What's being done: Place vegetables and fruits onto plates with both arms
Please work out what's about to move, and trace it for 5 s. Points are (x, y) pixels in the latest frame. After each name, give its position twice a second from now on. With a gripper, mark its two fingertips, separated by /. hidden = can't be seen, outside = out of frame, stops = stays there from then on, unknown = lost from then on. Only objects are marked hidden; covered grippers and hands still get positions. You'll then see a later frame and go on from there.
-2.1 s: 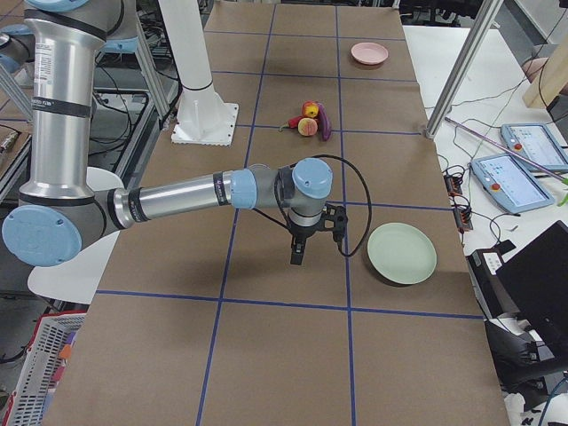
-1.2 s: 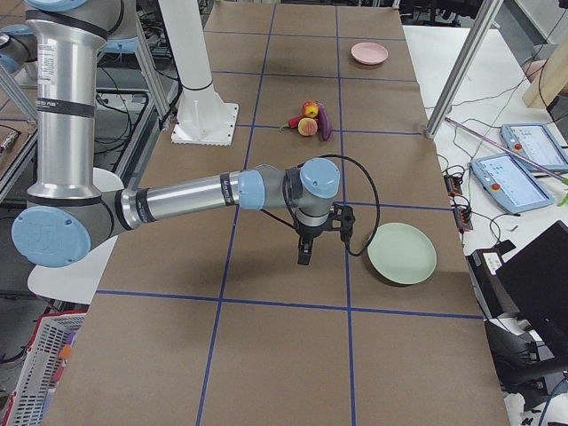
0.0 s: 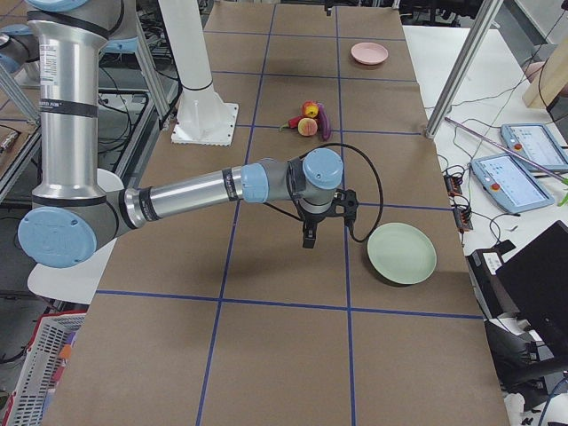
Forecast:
purple eggplant: (324, 122) (324, 122) (324, 122) (324, 122) (324, 122) (324, 122) (324, 122) (324, 122) (324, 122) (325, 123) (337, 104)
robot's left gripper: (325, 15)/(327, 20) (329, 37)/(335, 40) (328, 60)/(341, 65) (325, 84)/(342, 88) (324, 108)/(343, 111) (318, 120)/(338, 123) (317, 122)/(334, 125) (318, 123)/(334, 125) (317, 124)/(332, 126) (320, 125)/(330, 127) (334, 115)/(342, 116)

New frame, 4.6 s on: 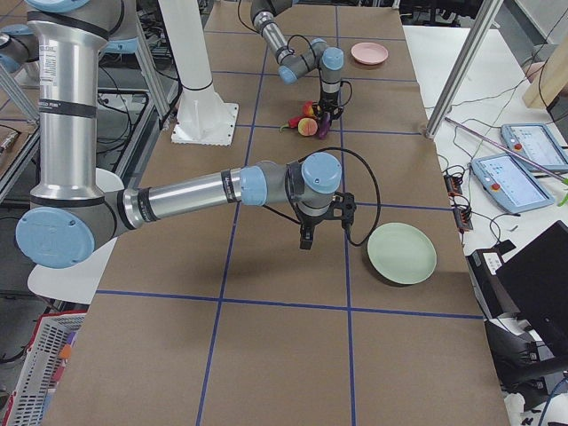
purple eggplant: (325, 123) (341, 98) (357, 73) (366, 56) (370, 46) (372, 43) (372, 47) stops
robot's left gripper: (322, 125)/(330, 126) (340, 108)/(348, 110) (358, 78)/(365, 80) (368, 48)/(373, 51) (368, 40)/(372, 43) (367, 45)/(370, 49) (365, 46)/(372, 53) (369, 43)/(378, 52) stops
robot's right gripper: (306, 214)/(304, 243) (307, 211)/(304, 239) (306, 208)/(304, 237) (309, 195)/(308, 223) (312, 174)/(311, 200) (312, 158)/(311, 181) (310, 138)/(308, 159) (304, 121)/(298, 139) (305, 115)/(293, 131) (310, 118)/(294, 131) (315, 118)/(299, 130)

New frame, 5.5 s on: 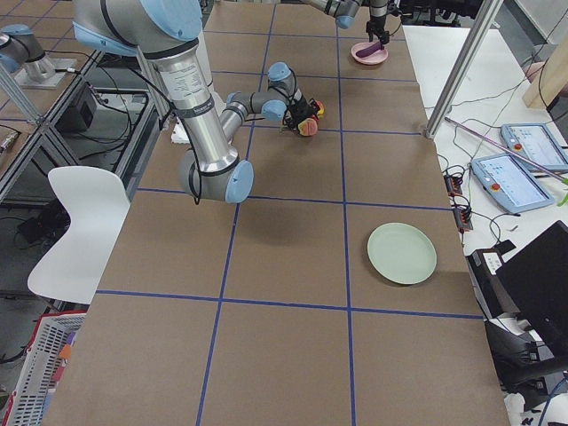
pink-yellow peach: (307, 127) (309, 126) (310, 125) (328, 136) (361, 160) (385, 185) (397, 215) (402, 234) (402, 245) (398, 247) (391, 248)
red chili pepper: (299, 122) (299, 122) (299, 122) (299, 122) (299, 122) (299, 122) (299, 122) (300, 122) (303, 120) (313, 109) (332, 88)
robot's left gripper: (370, 44)/(380, 51) (370, 44)/(381, 51) (370, 48)/(381, 54) (357, 58)/(370, 62) (329, 81)/(343, 86) (302, 100)/(313, 110) (301, 113)/(312, 124) (301, 116)/(311, 127) (302, 121)/(308, 127) (308, 117)/(311, 120) (333, 87)/(337, 89)
robot's right gripper: (316, 120)/(299, 131) (317, 120)/(301, 131) (315, 121)/(301, 130) (329, 121)/(315, 131) (366, 146)/(352, 158) (394, 180)/(381, 193) (406, 210)/(393, 222) (407, 230)/(394, 242) (409, 235)/(394, 249) (410, 222)/(395, 238) (392, 186)/(378, 202)

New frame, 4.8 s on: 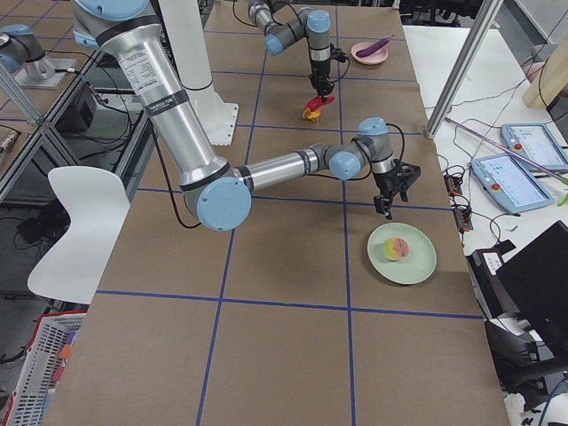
red-yellow pomegranate: (311, 112) (311, 111) (311, 111) (311, 111) (311, 111) (311, 111) (311, 111) (311, 111) (314, 110) (318, 108) (332, 116)
red chili pepper: (319, 103) (343, 77) (360, 59) (369, 51) (370, 53) stops
robot's left gripper: (321, 101)/(324, 103) (350, 67)/(354, 70) (368, 52)/(371, 55) (369, 47)/(372, 50) (369, 42)/(378, 50) (371, 40)/(381, 47) (369, 38)/(380, 45) stops
robot's right gripper: (404, 203)/(389, 219) (367, 156)/(352, 171) (329, 112)/(312, 125) (316, 97)/(299, 109) (317, 102)/(301, 113) (317, 105)/(301, 115) (316, 104)/(299, 114) (316, 104)/(299, 113) (317, 103)/(300, 113) (317, 103)/(305, 110) (331, 105)/(320, 113)

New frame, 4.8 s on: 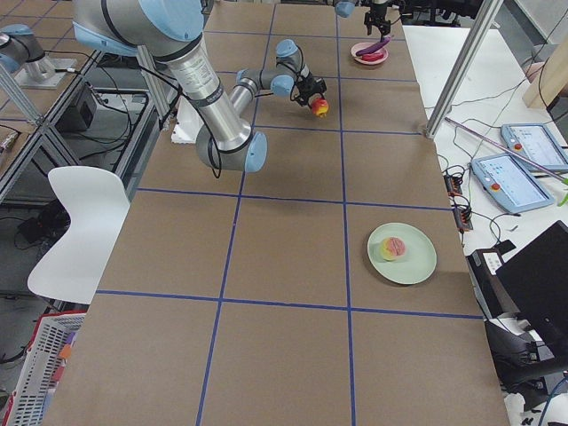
red-yellow pomegranate: (319, 107) (350, 128) (386, 172) (406, 203) (411, 221) (416, 238) (420, 250) (424, 260) stops
robot's left gripper: (368, 37)/(380, 44) (362, 34)/(373, 41) (355, 35)/(365, 41) (352, 39)/(361, 45) (349, 43)/(359, 50) (350, 43)/(359, 50) (350, 43)/(359, 50) (347, 38)/(355, 44) (335, 29)/(339, 37) (333, 19)/(334, 27) (335, 6)/(334, 14)
robot's right gripper: (322, 101)/(311, 109) (351, 120)/(340, 129) (392, 163)/(382, 173) (416, 206)/(404, 216) (420, 225)/(408, 235) (418, 235)/(406, 245) (420, 234)/(403, 247) (430, 221)/(414, 235) (431, 217)/(418, 235) (410, 211)/(400, 231) (375, 215)/(371, 239)

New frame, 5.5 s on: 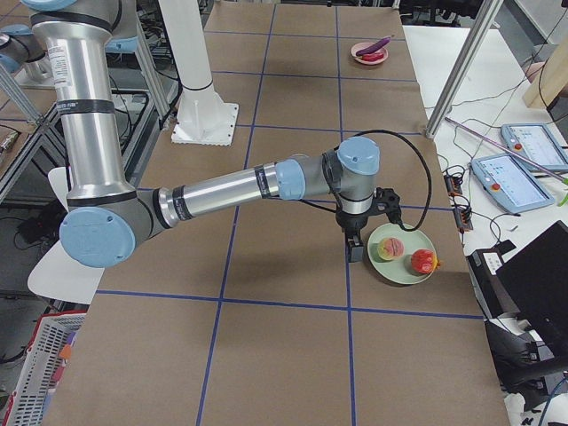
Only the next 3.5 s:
robot's left gripper: (331, 0)/(328, 9) outside/(322, 6) outside/(316, 5) outside/(315, 4) outside/(315, 2) outside/(316, 2) outside/(315, 3) outside
robot's right gripper: (345, 232)/(351, 260) (316, 236)/(322, 264) (305, 240)/(309, 269) (303, 241)/(307, 270) (306, 249)/(309, 278) (312, 246)/(316, 275) (314, 245)/(318, 274) (316, 240)/(323, 268)

